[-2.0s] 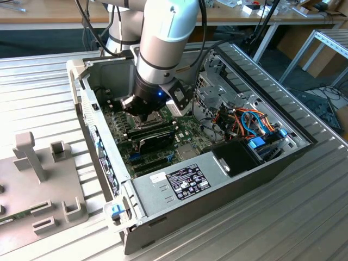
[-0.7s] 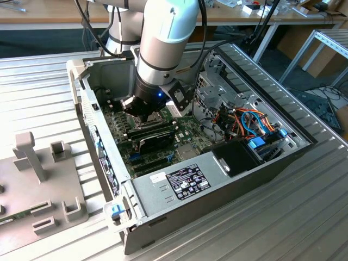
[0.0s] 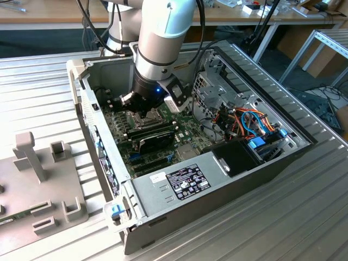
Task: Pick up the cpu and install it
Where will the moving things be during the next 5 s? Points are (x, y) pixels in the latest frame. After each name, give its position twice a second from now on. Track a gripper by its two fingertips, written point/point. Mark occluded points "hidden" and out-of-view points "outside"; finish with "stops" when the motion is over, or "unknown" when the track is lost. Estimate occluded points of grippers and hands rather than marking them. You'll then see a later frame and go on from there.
gripper: (143, 115)/(143, 115) (145, 113)/(145, 113) (150, 111)/(150, 111) (154, 110)/(153, 110) (156, 112)/(155, 112) (156, 113)/(156, 114) (156, 113)/(156, 113) (155, 113)/(155, 114) (154, 114)/(154, 114) (152, 115)/(152, 115) (151, 116)/(150, 116)

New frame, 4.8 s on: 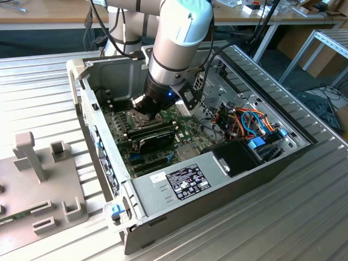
gripper: (151, 116)/(151, 116) (150, 117)/(150, 117) (149, 117)/(149, 117) (148, 118)/(148, 118) (146, 119)/(146, 119) (144, 120)/(144, 120) (143, 120)/(142, 121) stops

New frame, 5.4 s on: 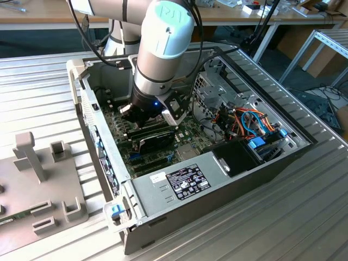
gripper: (141, 123)/(141, 123) (141, 123)/(141, 123) (141, 123)/(141, 123) (140, 122)/(140, 122) (140, 122)/(140, 122) (140, 122)/(140, 122) (140, 122)/(140, 122) (140, 116)/(140, 116) (141, 115)/(141, 115) (140, 113)/(140, 113) (144, 111)/(144, 111)

